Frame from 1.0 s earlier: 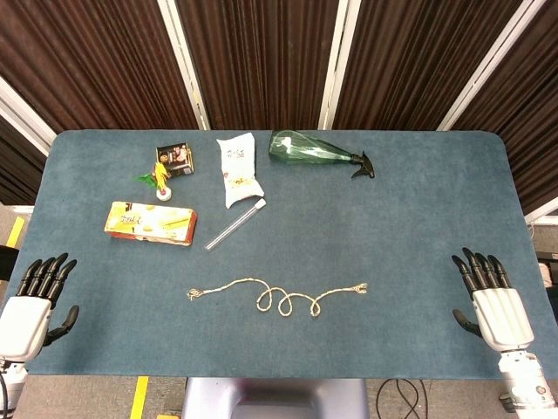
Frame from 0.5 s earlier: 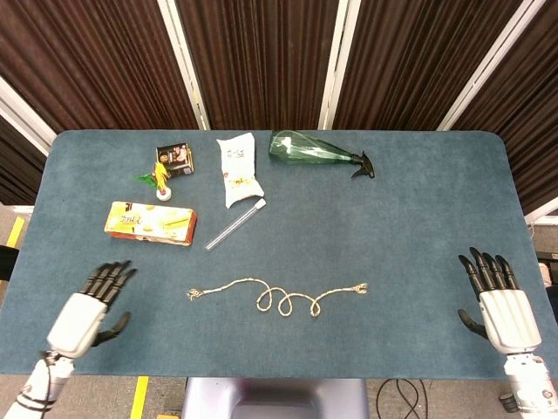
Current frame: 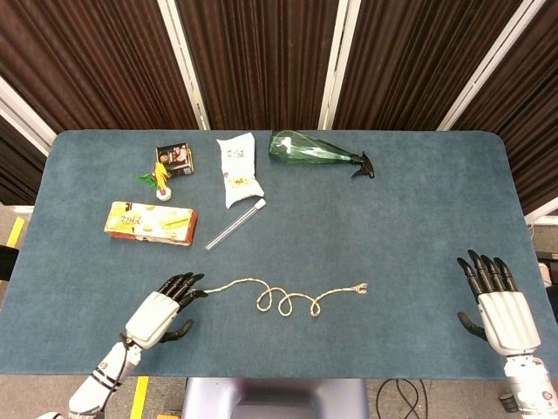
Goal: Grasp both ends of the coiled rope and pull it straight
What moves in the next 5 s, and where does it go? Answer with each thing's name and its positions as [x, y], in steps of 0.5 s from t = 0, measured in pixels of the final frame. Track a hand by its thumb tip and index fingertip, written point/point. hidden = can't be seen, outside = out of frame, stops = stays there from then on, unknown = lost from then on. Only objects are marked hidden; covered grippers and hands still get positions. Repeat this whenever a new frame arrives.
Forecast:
left robot hand: [192, 320]/[208, 294] [209, 305]/[219, 287] [204, 299]/[209, 285] [199, 295]/[203, 288] [197, 295]/[200, 290] [193, 296]/[196, 290] [186, 294]/[188, 289] [180, 291]/[182, 286] [180, 291]/[182, 286] [179, 291]/[182, 285] [175, 288]/[177, 283]
right robot hand: [459, 312]/[458, 258] [458, 314]/[456, 260] [461, 313]/[460, 258] [461, 313]/[460, 259] [458, 313]/[456, 259] [445, 311]/[440, 263] [400, 300]/[389, 275] [366, 292]/[359, 281] [362, 291]/[358, 283] [362, 291]/[358, 284] [366, 288]/[363, 282]

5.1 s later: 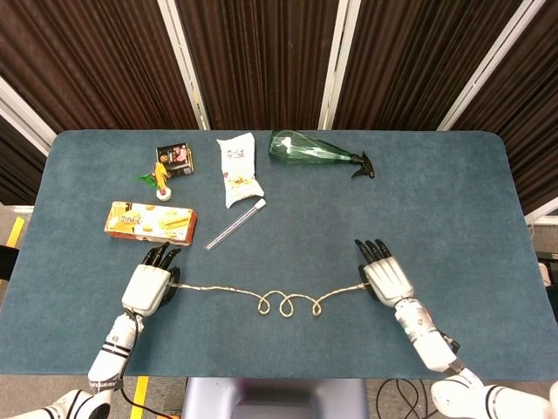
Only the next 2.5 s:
beige rope: [276, 296] [278, 290] [285, 281] [291, 276] [295, 283] [299, 281]
left robot hand: [173, 287]/[176, 282] [153, 278]/[156, 273] [133, 274]/[134, 269] [123, 275]/[125, 270] [130, 281]/[133, 271] [136, 285]/[143, 258]
right robot hand: [367, 287]/[364, 282] [404, 273]/[402, 267] [444, 269]/[442, 263] [464, 274]/[463, 268] [464, 280]/[462, 271] [462, 284]/[456, 264]

